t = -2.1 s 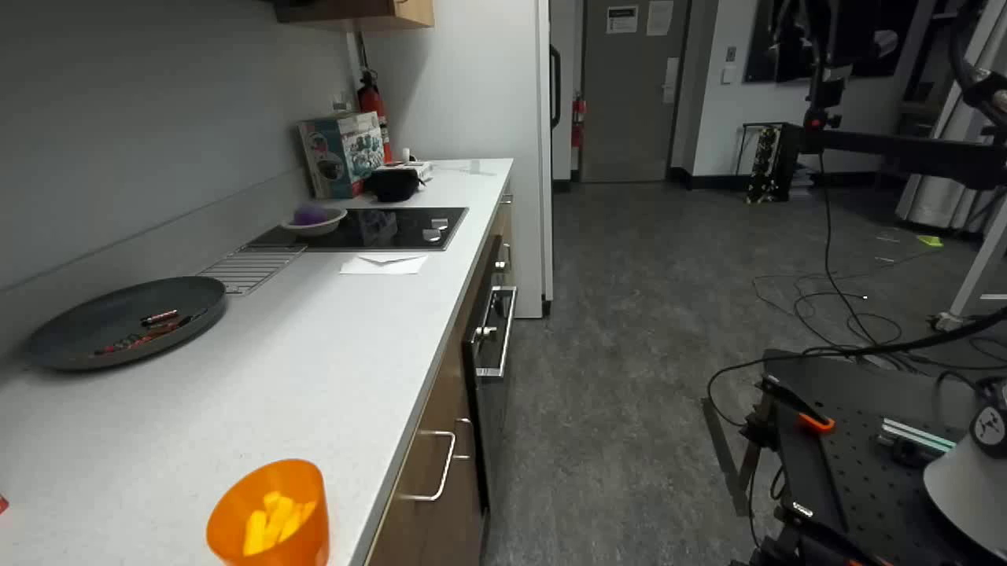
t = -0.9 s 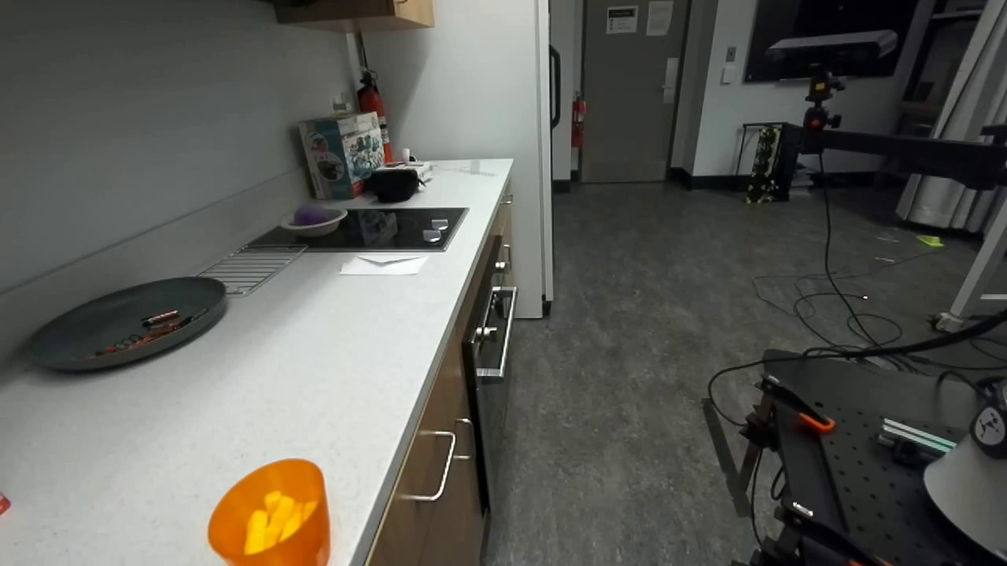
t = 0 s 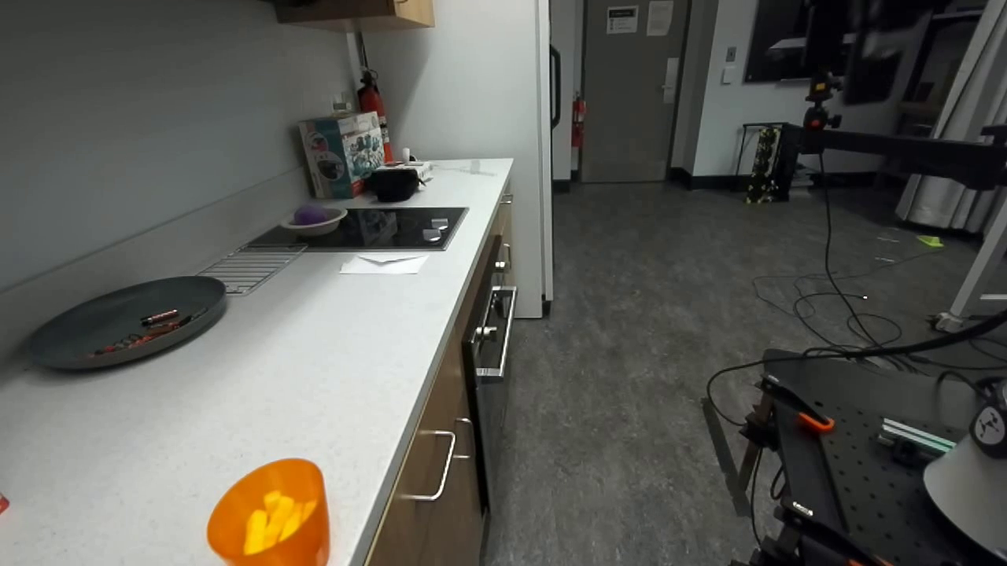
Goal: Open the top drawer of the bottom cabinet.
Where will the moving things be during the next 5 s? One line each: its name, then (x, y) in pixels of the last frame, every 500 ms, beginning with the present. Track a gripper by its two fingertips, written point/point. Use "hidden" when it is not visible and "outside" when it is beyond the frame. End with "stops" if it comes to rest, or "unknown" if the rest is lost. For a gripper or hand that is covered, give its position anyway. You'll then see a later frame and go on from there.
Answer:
gripper: (819, 61)/(856, 96) (690, 238)/(665, 288) (679, 257)/(649, 309) (672, 313)/(623, 363) (608, 373)/(546, 408) (596, 369)/(532, 397) (597, 409)/(535, 439) (565, 457)/(501, 473) (538, 439)/(477, 439) (539, 440)/(478, 439) (531, 443)/(471, 437)

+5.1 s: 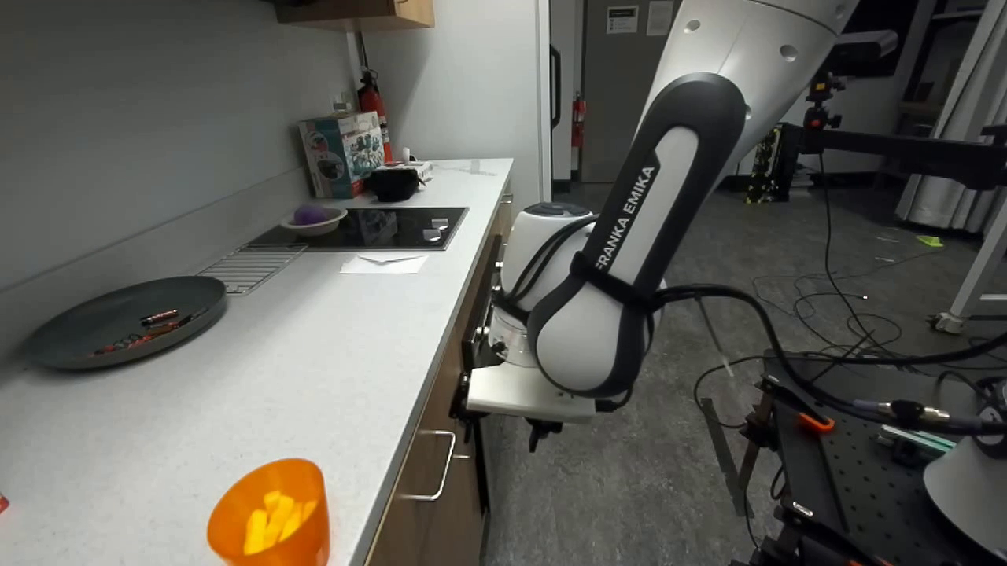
wooden drawer with metal handle: (422, 461) (422, 461) (422, 461) (422, 461) (423, 461) (431, 461) (446, 461) stops
gripper: (528, 446)/(468, 439) (519, 451)/(460, 441) (508, 454)/(447, 443) (500, 458)/(440, 447) (505, 473)/(446, 461) (524, 474)/(464, 464) (565, 476)/(504, 465) (579, 475)/(518, 464) (570, 435)/(515, 421) (555, 429)/(500, 415) (591, 437)/(537, 439)

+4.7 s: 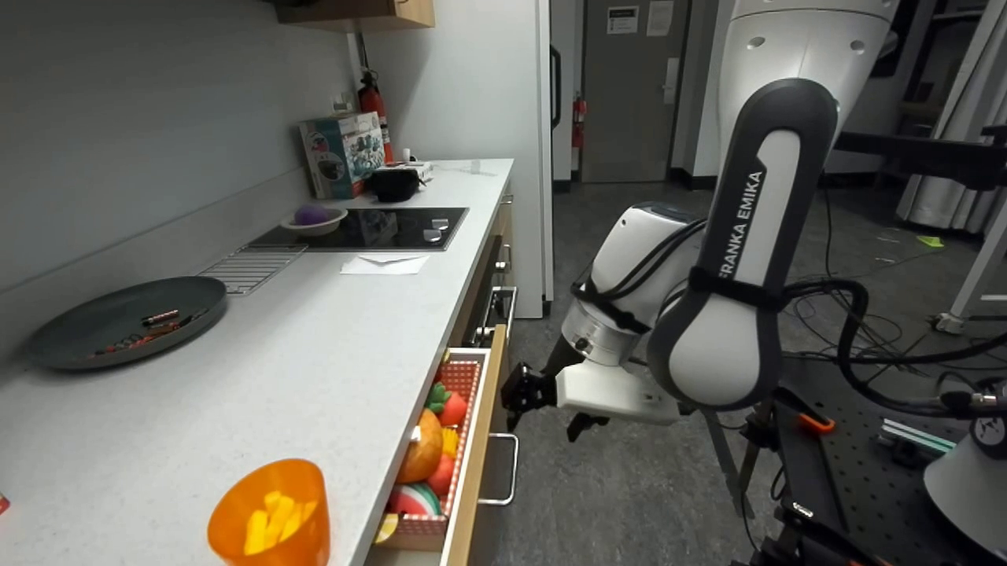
gripper: (566, 436)/(510, 428) (603, 426)/(551, 435) (626, 356)/(580, 375) (612, 338)/(570, 357) (552, 303)/(522, 328) (501, 322)/(482, 356) (496, 330)/(480, 366) (482, 347)/(475, 393) (462, 372)/(452, 421) (466, 403)/(453, 453) (481, 410)/(469, 460)

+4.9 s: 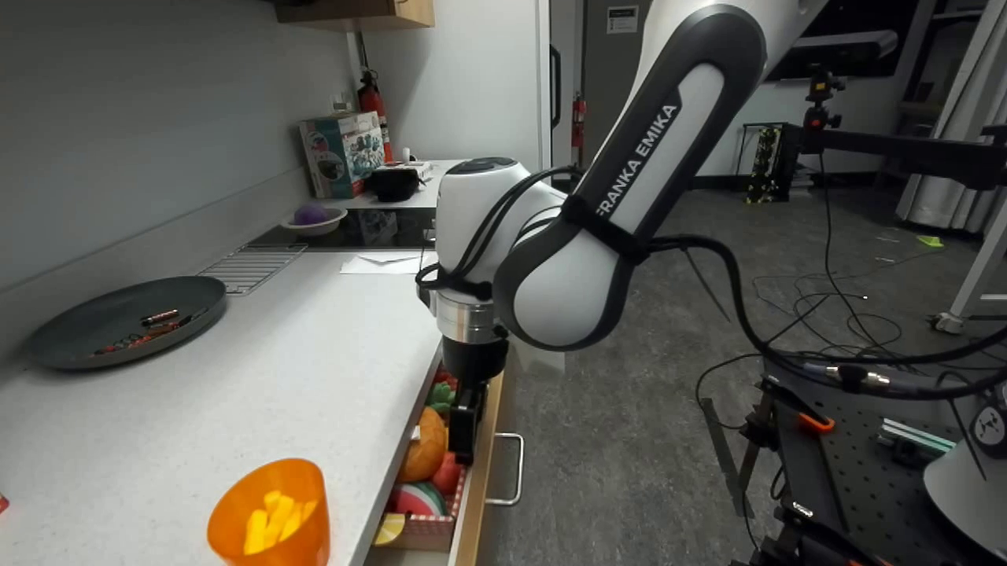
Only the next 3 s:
wooden drawer with metal handle: (453, 461) (484, 462) (541, 464) (554, 464) stops
gripper: (477, 409)/(464, 459) (538, 418)/(535, 471) (641, 424)/(650, 479) (655, 394)/(658, 445) (620, 332)/(616, 377) (581, 304)/(568, 341) (565, 323)/(554, 357)

